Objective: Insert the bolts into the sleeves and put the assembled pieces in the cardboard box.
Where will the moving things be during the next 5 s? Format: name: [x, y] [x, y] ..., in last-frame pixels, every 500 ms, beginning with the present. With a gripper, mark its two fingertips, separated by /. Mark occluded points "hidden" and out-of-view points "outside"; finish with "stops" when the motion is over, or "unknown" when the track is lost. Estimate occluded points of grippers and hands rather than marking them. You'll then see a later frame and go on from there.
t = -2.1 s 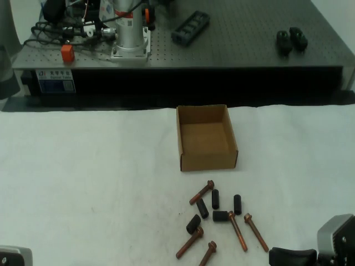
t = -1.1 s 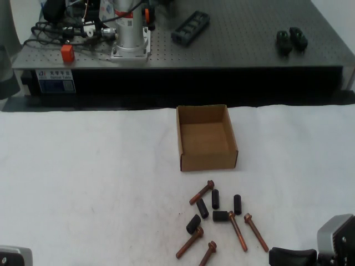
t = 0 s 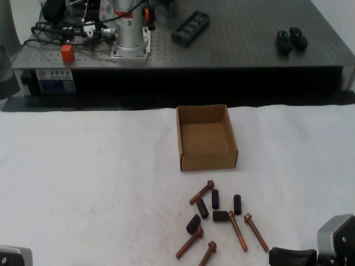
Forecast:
copper bolt: [256, 232] [256, 232] [256, 232] [256, 232] [256, 232] [256, 232] [267, 222] [278, 211] [289, 201] [291, 209] [266, 159]
left gripper: outside outside outside outside outside [149, 260]/[153, 265] [160, 248]/[168, 254] [171, 236]/[182, 243] [183, 223]/[197, 233] [186, 222]/[197, 229] [189, 191]/[199, 197]
right gripper: [270, 258]/[273, 251] [270, 258]/[273, 251] [270, 256]/[274, 249] [264, 250]/[271, 243] [258, 243]/[268, 238] [251, 237]/[265, 232] [262, 226]/[274, 221] [273, 214]/[284, 210] [283, 203]/[293, 198] [286, 210]/[296, 206] [261, 156]/[268, 152]

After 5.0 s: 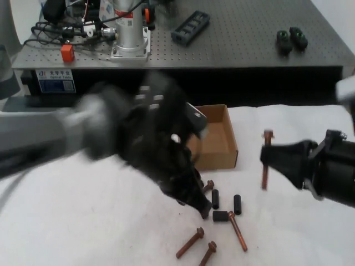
copper bolt: [266, 159] [244, 140] [232, 149] [228, 156] [218, 154] [200, 104] [200, 108] [209, 134] [214, 150] stops
black sleeve: hidden [222, 205] [224, 196] [223, 183] [216, 158] [201, 100] [201, 104] [209, 130] [214, 146] stops
left gripper: [189, 191]/[199, 197] [220, 206]/[229, 215] [223, 197]/[230, 206] [222, 184]/[230, 192] [215, 159]/[224, 166] [196, 101]/[207, 105] [194, 102]/[205, 105] [194, 107]/[210, 109] [175, 120]/[193, 122] [127, 146]/[144, 150] [102, 183]/[116, 188]
right gripper: [261, 156]/[268, 152] [240, 137]/[248, 132] [228, 146]/[236, 141] [224, 154]/[232, 149] [226, 172]/[238, 166] [257, 229]/[265, 223] outside outside outside [230, 223]/[246, 224] [231, 232]/[244, 230]

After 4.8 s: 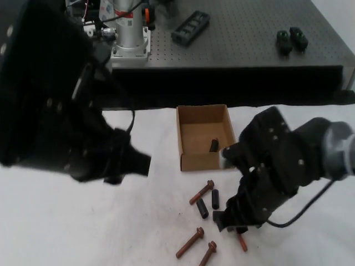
copper bolt: [238, 231] [245, 227] [278, 218] [304, 237] [329, 255] [302, 203] [275, 151] [253, 125] [249, 130] [254, 119] [255, 123]
black sleeve: [215, 199] [215, 199] [215, 199] [215, 199] [215, 199] [224, 192] [233, 185] [240, 184] [243, 182] [241, 177] [241, 172]
left gripper: [103, 175]/[118, 180] [110, 192]/[123, 197] [147, 197]/[160, 202] [176, 199]/[190, 203] [205, 201]/[220, 205] [217, 195]/[229, 201] [229, 190]/[239, 197] [238, 190]/[246, 199] [240, 188]/[248, 196] [239, 183]/[247, 190] [239, 178]/[246, 185]
right gripper: [229, 229]/[243, 228] [241, 230]/[251, 227] [272, 220]/[283, 216] [297, 237]/[308, 232] [321, 254]/[333, 248] [295, 200]/[305, 195] [268, 147]/[277, 141] [247, 118]/[254, 113] [242, 123]/[250, 117] [248, 112]/[255, 106] [248, 116]/[256, 110]

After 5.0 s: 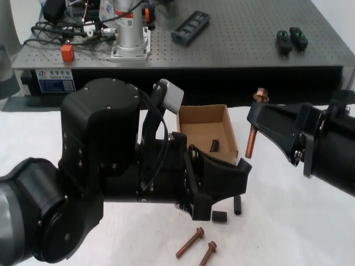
copper bolt: [214, 150] [214, 150] [214, 150] [214, 150] [214, 150] hidden hidden [216, 140] stops
copper bolt: [255, 123] [250, 128] [240, 155] [227, 129] [218, 137] [208, 144] [201, 142] stops
black sleeve: [214, 146] [214, 146] [214, 146] [214, 146] [214, 146] hidden hidden [216, 137] stops
black sleeve: [241, 172] [242, 166] [240, 155] [228, 125] [218, 132] [208, 142] [201, 140] stops
left gripper: [239, 178]/[246, 185] [241, 171]/[249, 178] [240, 162]/[248, 167] [224, 129]/[233, 133] [212, 135]/[222, 138] [204, 146]/[214, 147] [197, 146]/[208, 142] [174, 124]/[190, 126] [154, 173]/[170, 178] [163, 220]/[177, 221] [175, 250]/[190, 253]
right gripper: [248, 116]/[256, 110] [243, 120]/[251, 115] [235, 130]/[246, 126] [283, 149]/[291, 141] [307, 199]/[313, 189] [307, 204]/[313, 194] [284, 216]/[290, 206] [250, 205]/[263, 203] [236, 214]/[249, 213] [237, 212]/[247, 211] [246, 221]/[257, 220]

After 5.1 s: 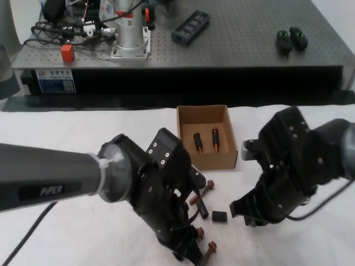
copper bolt: [190, 242] [196, 221] [211, 168] [228, 149] [235, 146] [236, 146] [253, 142] [217, 133] [212, 139] [210, 141] [210, 141]
black sleeve: hidden hidden [270, 265] [246, 219] [234, 190] [236, 168] [253, 135] [216, 127] [211, 135] [209, 139] [209, 139]
left gripper: [177, 255]/[193, 259] [188, 222]/[200, 227] [207, 161]/[216, 166] [226, 138]/[234, 142] [234, 133]/[243, 137] [235, 134]/[243, 137] [234, 146]/[247, 152] [197, 224]/[209, 248] [191, 249]/[210, 261] [197, 261]/[213, 265] [191, 257]/[202, 261]
right gripper: [248, 223]/[260, 223] [263, 235]/[275, 236] [267, 261]/[276, 261] [243, 226]/[250, 222] [230, 198]/[237, 192] [230, 176]/[238, 170] [245, 140]/[256, 135] [212, 129]/[222, 130] [209, 111]/[224, 112] [223, 107]/[240, 108] [232, 131]/[247, 130]

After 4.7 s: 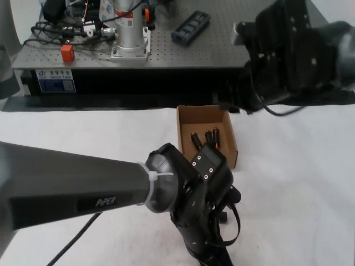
copper bolt: [197, 143] [197, 143] [197, 143] [197, 143] hidden hidden hidden hidden hidden [194, 144] [188, 145]
copper bolt: hidden hidden hidden [146, 245] [199, 182] [220, 156] [224, 159] [230, 163] [233, 127] [209, 126] [206, 145]
black sleeve: [196, 141] [196, 141] [196, 141] [196, 141] hidden hidden hidden hidden hidden hidden [188, 142]
black sleeve: [219, 216] hidden hidden hidden [218, 227] [218, 212] [222, 188] [229, 165] [247, 129] hidden [206, 143]
left gripper: [203, 262]/[214, 265] [183, 253]/[194, 258] [163, 244]/[174, 250] [144, 236]/[154, 242] [199, 167]/[208, 172] [221, 138]/[231, 143] [222, 138]/[234, 143] [222, 139]/[241, 144] [215, 142]/[232, 148] [197, 153]/[213, 159] [190, 168]/[205, 174]
right gripper: [232, 109]/[250, 110] [231, 146]/[244, 144] [230, 183]/[239, 177] [229, 219]/[233, 211] [218, 231]/[224, 223] [213, 221]/[220, 213] [216, 195]/[224, 188] [222, 170]/[230, 163] [226, 125]/[237, 122] [204, 115]/[218, 116] [220, 129]/[237, 127]

